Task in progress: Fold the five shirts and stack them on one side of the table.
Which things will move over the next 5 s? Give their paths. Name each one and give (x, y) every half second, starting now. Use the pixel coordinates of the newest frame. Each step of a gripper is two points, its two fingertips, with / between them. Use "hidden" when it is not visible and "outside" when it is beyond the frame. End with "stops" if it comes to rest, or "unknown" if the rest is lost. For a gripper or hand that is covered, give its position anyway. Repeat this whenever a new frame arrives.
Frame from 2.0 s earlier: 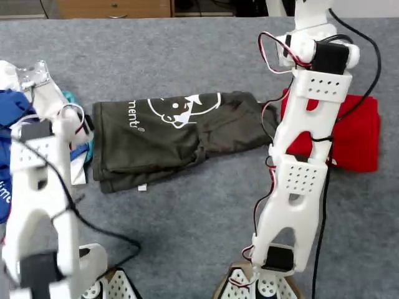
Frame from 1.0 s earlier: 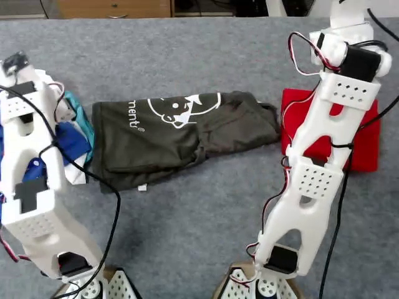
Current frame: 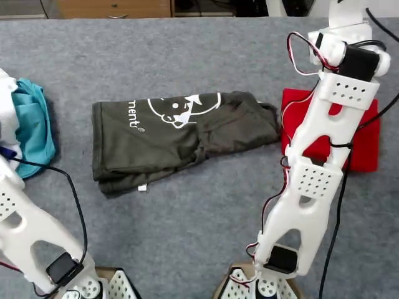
dark olive printed shirt: (176, 136) (176, 136) (176, 136) (176, 136) (176, 136) (176, 136) (178, 136) (161, 133) (158, 130) (179, 129) (181, 130)
royal blue printed shirt: (3, 151) (2, 163) (4, 154) (6, 145) stops
white shirt: (4, 115) (3, 136) (6, 136) stops
left gripper: outside (44, 113)/(62, 101) (62, 129)/(83, 120) (80, 145)/(104, 138) (79, 147)/(106, 142) (85, 150)/(113, 146) (101, 147)/(115, 144) (87, 137)/(91, 136) (103, 127)/(107, 126) (175, 122)/(179, 123) (189, 125)/(199, 126)

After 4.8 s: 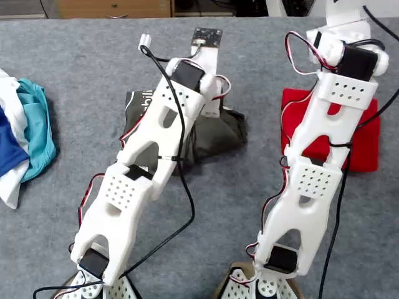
left gripper: (198, 124)/(203, 125) (175, 126)/(193, 127) (176, 131)/(188, 132) (178, 136)/(183, 137) (179, 129)/(183, 130) (176, 128)/(180, 129) (172, 127)/(181, 126) (171, 128)/(183, 126) (171, 128)/(176, 128) (183, 120)/(187, 120) (201, 120)/(206, 120)

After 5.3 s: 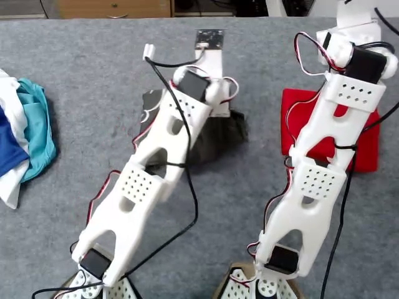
left gripper: (213, 121)/(218, 122) (228, 121)/(233, 123) (170, 102)/(185, 95) (155, 108)/(169, 100) (149, 112)/(158, 107) (153, 113)/(158, 111) stops
right gripper: (325, 67)/(331, 69) (325, 67)/(331, 69) (302, 72)/(309, 72) (251, 118)/(259, 116) (222, 155)/(229, 150) (232, 160)/(241, 154) (238, 152)/(249, 146) (226, 158)/(237, 152) (224, 161)/(235, 156) (231, 165)/(240, 161) (238, 157)/(247, 152)

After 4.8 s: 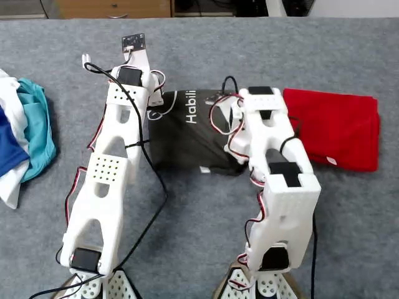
left gripper: (153, 114)/(158, 112) (153, 114)/(158, 112) (153, 114)/(158, 112) (153, 114)/(158, 112) (153, 114)/(158, 112) (153, 114)/(158, 112) (148, 112)/(156, 106) (141, 109)/(155, 99) (134, 106)/(153, 92) (142, 111)/(159, 97) (149, 116)/(165, 101)
right gripper: (239, 164)/(246, 159) (236, 146)/(247, 142) (225, 149)/(241, 145) (215, 151)/(235, 148) (210, 150)/(228, 147) (205, 150)/(221, 146) (208, 148)/(220, 146) (212, 146)/(221, 145) (217, 145)/(222, 144) stops

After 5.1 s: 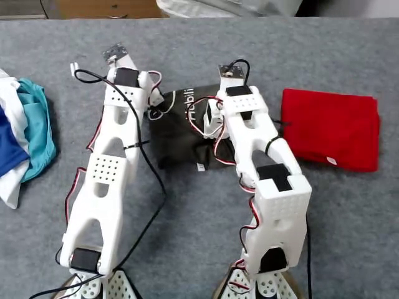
dark olive printed shirt: (198, 127) (198, 126) (222, 100) (283, 101) (321, 108) (332, 122) (334, 129) stops
left gripper: (151, 116)/(166, 102) (164, 109)/(168, 107) (186, 83)/(190, 80) (243, 86)/(246, 83) (276, 95)/(279, 91) (282, 103)/(287, 88) (263, 105)/(272, 84) (234, 103)/(244, 85) (163, 91)/(176, 77) (60, 107)/(73, 95) outside
right gripper: (217, 145)/(222, 144) (217, 145)/(222, 144) (243, 120)/(248, 120) (298, 122)/(303, 123) (336, 127)/(340, 129) (348, 132)/(356, 136) (345, 136)/(358, 141) (338, 140)/(354, 145) (312, 155)/(331, 156) (289, 177)/(303, 172) (270, 196)/(281, 189)

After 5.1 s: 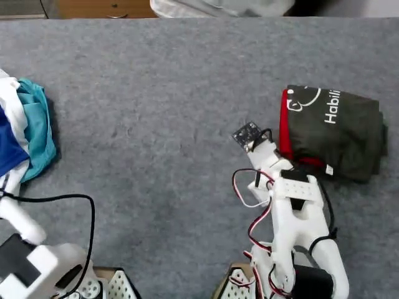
royal blue printed shirt: (6, 145) (6, 148) (7, 142) (46, 136) (149, 169) (147, 179) stops
left gripper: outside outside outside (35, 114)/(38, 109) (147, 154)/(156, 146) (109, 172)/(134, 149) (51, 175)/(70, 149) (64, 169)/(81, 147) (74, 164)/(88, 144) (76, 159)/(85, 145) (78, 155)/(82, 151)
right gripper: (266, 199)/(276, 192) (266, 199)/(276, 192) (266, 199)/(276, 192) (266, 199)/(276, 192) (267, 197)/(277, 189) (265, 180)/(277, 173) (246, 157)/(263, 149) (244, 150)/(261, 142) (243, 145)/(259, 138) stops

